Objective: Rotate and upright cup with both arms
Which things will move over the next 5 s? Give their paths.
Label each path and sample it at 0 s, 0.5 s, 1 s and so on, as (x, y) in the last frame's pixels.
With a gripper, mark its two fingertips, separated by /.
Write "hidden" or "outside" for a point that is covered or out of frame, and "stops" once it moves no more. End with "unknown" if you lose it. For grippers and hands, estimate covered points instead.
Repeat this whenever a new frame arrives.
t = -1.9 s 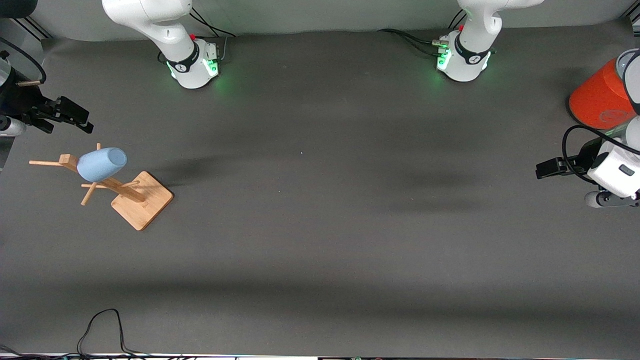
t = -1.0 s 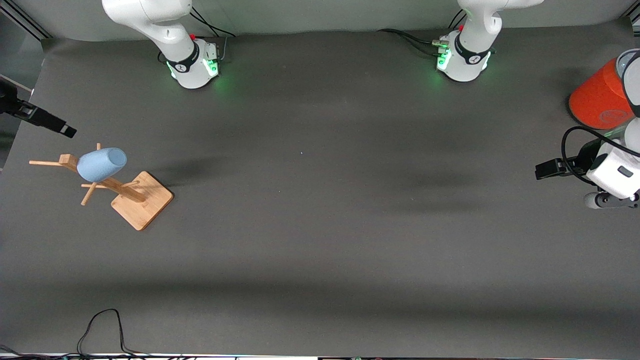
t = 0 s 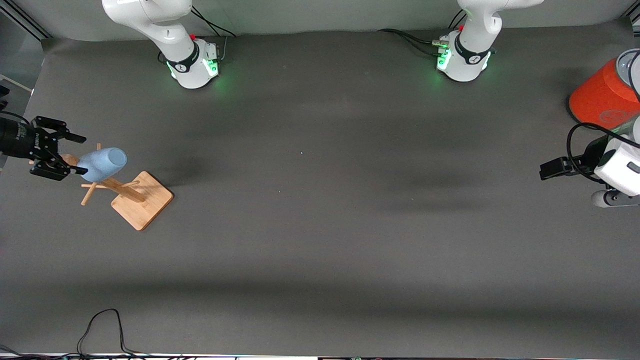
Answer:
light blue cup: (102, 164) (102, 164) (102, 164) (103, 164) (109, 163) (136, 161) (194, 163) (255, 165) (306, 164) (327, 161) (331, 161)
robot's right gripper: (86, 142)/(87, 171) (99, 148)/(99, 177) (108, 152)/(107, 180) (110, 155)/(109, 178) (114, 155)/(114, 178) (136, 152)/(137, 177) (190, 152)/(193, 178) (251, 156)/(256, 181) (302, 154)/(308, 177) (324, 150)/(330, 170) (327, 151)/(334, 173)

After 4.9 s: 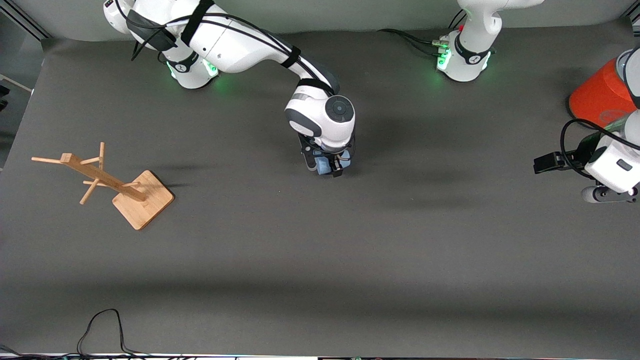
robot's left gripper: (537, 169)/(576, 167) (536, 166)/(575, 163) (521, 164)/(561, 162) (435, 159)/(472, 154) (364, 170)/(397, 163) (313, 174)/(341, 166) (301, 160)/(324, 157) (315, 158)/(333, 162) (323, 161)/(330, 163) (325, 164)/(328, 165) (350, 191)/(352, 191)
robot's right gripper: (326, 152)/(332, 172) (332, 153)/(339, 176) (311, 160)/(324, 185) (223, 174)/(244, 197) (116, 164)/(143, 178) (80, 142)/(109, 152) (79, 142)/(107, 150) (81, 146)/(112, 153) (89, 147)/(123, 153) (95, 149)/(128, 154) (95, 150)/(129, 155)

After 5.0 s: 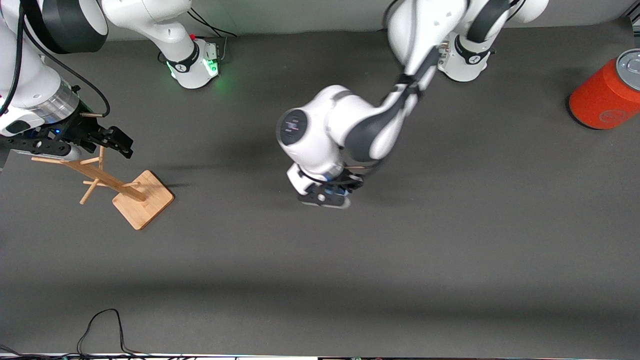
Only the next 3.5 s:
robot's left gripper: (347, 189)/(349, 189) (362, 199)/(365, 199) (354, 203)/(356, 202) (357, 205)/(359, 205) (353, 207)/(366, 205) (363, 210)/(393, 202) (449, 218)/(484, 208) (544, 201)/(586, 196)
robot's right gripper: (95, 150)/(129, 155) (95, 150)/(129, 156) (98, 149)/(133, 155) (86, 140)/(116, 143) (89, 140)/(118, 142) (71, 165)/(105, 168) (78, 159)/(114, 162) (83, 178)/(118, 181)

